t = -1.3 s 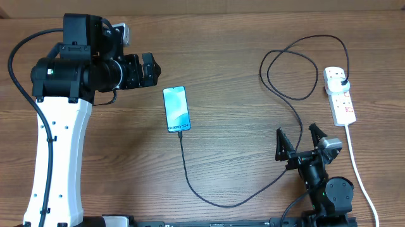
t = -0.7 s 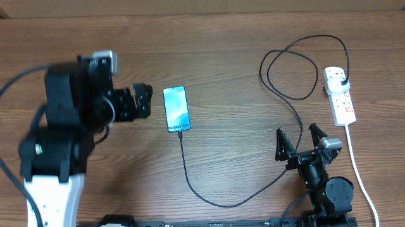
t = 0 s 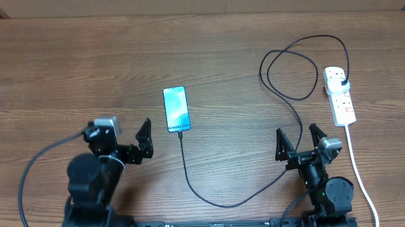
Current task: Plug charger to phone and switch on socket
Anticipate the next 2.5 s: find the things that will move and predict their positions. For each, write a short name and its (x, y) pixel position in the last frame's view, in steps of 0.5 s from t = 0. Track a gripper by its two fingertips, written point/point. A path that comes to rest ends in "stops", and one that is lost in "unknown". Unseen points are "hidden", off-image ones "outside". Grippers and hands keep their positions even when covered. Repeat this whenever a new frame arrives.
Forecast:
robot's left gripper: (113, 119)/(148, 120) (114, 128)/(148, 130) (112, 129)/(147, 131) (116, 132)/(149, 134) stops

